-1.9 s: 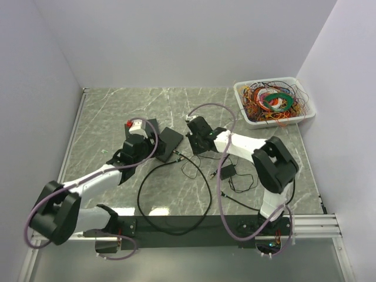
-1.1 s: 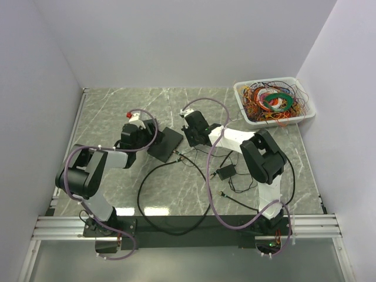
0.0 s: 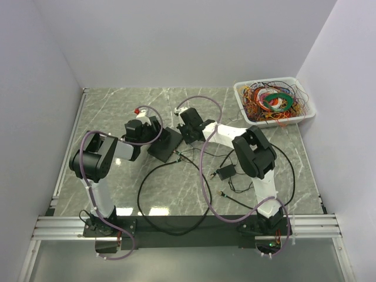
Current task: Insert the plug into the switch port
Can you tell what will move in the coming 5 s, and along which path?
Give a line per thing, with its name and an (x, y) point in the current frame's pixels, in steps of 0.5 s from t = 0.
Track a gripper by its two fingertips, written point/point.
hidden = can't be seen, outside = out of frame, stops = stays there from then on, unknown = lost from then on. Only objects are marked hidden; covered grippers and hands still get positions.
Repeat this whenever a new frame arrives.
black network switch: (166, 145) (164, 145) (164, 145) (164, 145) (164, 145) (164, 145) (165, 145) (169, 146) (171, 146) (173, 146) (176, 147)
black ethernet cable: (175, 193) (175, 195) (175, 195) (175, 195) (175, 195) (175, 195) (175, 195) (180, 194) (181, 194) (182, 193) (184, 192)
robot's left gripper: (161, 134)/(170, 133) (162, 132)/(171, 132) (163, 131)/(171, 131) (163, 133)/(171, 132) (164, 133)/(171, 132) (164, 132)/(171, 132) (164, 132)/(172, 132) (166, 133)/(174, 134) (169, 133)/(177, 135) (171, 133)/(178, 136) (172, 134)/(179, 137)
robot's right gripper: (186, 140)/(187, 140) (186, 143)/(186, 142) (189, 148)/(189, 148) (186, 146)/(186, 146) (185, 146)/(185, 146) (185, 145)/(186, 145) (185, 145)/(185, 145) (189, 142)/(189, 142) (192, 141)/(192, 141) (193, 139)/(193, 139) (194, 138)/(194, 138)

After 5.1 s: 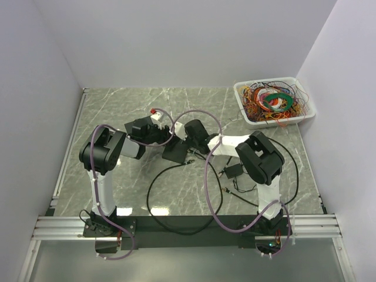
black power adapter with thin cord and plug: (234, 171) (238, 170) (241, 169) stops
black ethernet cable: (185, 192) (192, 191) (196, 190) (201, 190) (203, 193) stops
black ethernet cable: (263, 172) (267, 168) (270, 166) stops
robot's right gripper: (195, 139)/(195, 139) (198, 136)/(198, 136) (198, 136)/(198, 136) (191, 135)/(193, 133) (180, 130)/(186, 123) (200, 124)/(213, 118) (197, 133)/(204, 129) (199, 137)/(206, 134) (197, 141)/(204, 138) (197, 142)/(201, 141) (198, 143)/(201, 142)

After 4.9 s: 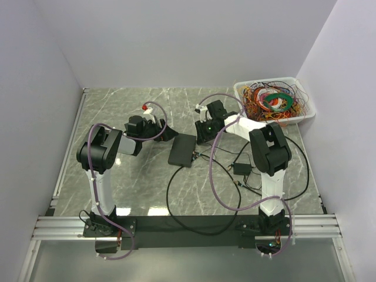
black network switch: (183, 150) (181, 147) (180, 148) (177, 149) (170, 153) (164, 156) stops
black ethernet cable: (203, 193) (201, 192) (201, 192) (200, 191) (191, 200) (184, 202) stops
robot's left gripper: (168, 133)/(178, 134) (169, 133)/(178, 134) (172, 132)/(182, 133) (174, 130)/(183, 131) (181, 131)/(190, 132) (168, 127)/(181, 127) (156, 144)/(169, 143) (159, 142)/(171, 142) stops
robot's right gripper: (197, 143)/(201, 142) (199, 141)/(200, 141) (198, 140)/(198, 140) (194, 147)/(194, 147) (185, 156)/(186, 156) (187, 163)/(188, 162) (190, 156)/(190, 155) (187, 152)/(187, 152) stops

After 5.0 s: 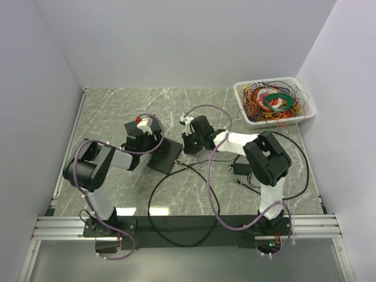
black network switch: (165, 156) (166, 156) (169, 154) (174, 154) (174, 154) (173, 152) (172, 149) (173, 150) (173, 150) (174, 148) (178, 133)
black ethernet cable: (183, 202) (183, 203) (183, 203) (189, 203) (189, 203) (186, 202) (184, 199) (182, 199) (182, 199) (179, 197) (171, 180)
robot's left gripper: (161, 143)/(170, 143) (162, 143)/(171, 143) (167, 141)/(173, 143) (172, 142)/(178, 144) (173, 141)/(179, 145) (173, 139)/(179, 142) (171, 135)/(183, 140) (165, 127)/(181, 129) (139, 139)/(156, 136) (127, 149)/(143, 144) (133, 154)/(149, 150)
robot's right gripper: (185, 152)/(186, 151) (185, 152)/(186, 152) (189, 151)/(189, 151) (193, 151)/(194, 150) (193, 150)/(193, 150) (191, 148)/(192, 148) (187, 147)/(194, 142) (185, 131)/(198, 125) (170, 184)/(181, 176) (158, 181)/(169, 176) (167, 150)/(178, 149)

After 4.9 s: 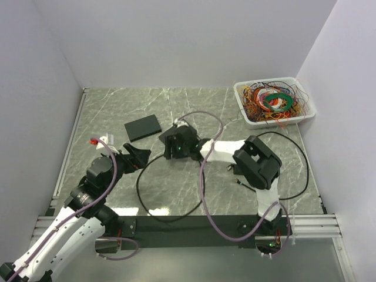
black network switch: (177, 135) (182, 120) (185, 109) stops
black ethernet cable: (171, 183) (172, 167) (173, 154) stops
black ethernet cable: (271, 166) (271, 166) (271, 166) (271, 166) (271, 166) (271, 166) (271, 166) (271, 166) (271, 166) (271, 166) (257, 166)
robot's left gripper: (133, 154)/(149, 150) (132, 155)/(148, 150) (144, 157)/(159, 154) (197, 168)/(210, 171) (221, 176)/(232, 177) (227, 183)/(234, 180) (230, 181)/(235, 178) (232, 179)/(235, 177) (233, 180)/(236, 179) (234, 179)/(234, 179) (212, 172)/(212, 172)
robot's right gripper: (165, 155)/(176, 154) (175, 110)/(186, 111) (188, 119)/(201, 118) (233, 126)/(253, 128) (238, 138)/(258, 140) (237, 141)/(256, 143) (237, 141)/(256, 143) (237, 141)/(256, 143) (236, 142)/(255, 144) (235, 142)/(254, 144) (219, 152)/(235, 148)

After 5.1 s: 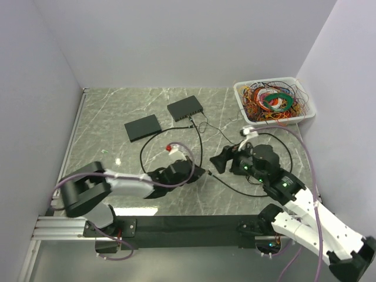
black ethernet cable: (253, 166) (244, 169) (244, 169) (244, 169) (244, 169) (244, 169) (244, 169) (242, 171) (238, 182) stops
robot's left gripper: (204, 170)/(204, 170) (181, 164)/(181, 164) (176, 175)/(184, 174) (189, 182)/(196, 181) (192, 182)/(200, 179) (195, 176)/(203, 173) (196, 173)/(203, 170) (199, 169)/(199, 169) (194, 169)/(194, 169) (189, 165)/(189, 165) (190, 163)/(190, 163)
robot's right gripper: (211, 158)/(226, 153) (192, 167)/(204, 156) (197, 159)/(213, 151) (203, 158)/(220, 152) (205, 160)/(222, 154) (206, 164)/(222, 158) (206, 165)/(222, 158) (206, 166)/(222, 159) (203, 172)/(218, 165) (198, 174)/(206, 171) (191, 175)/(197, 172)

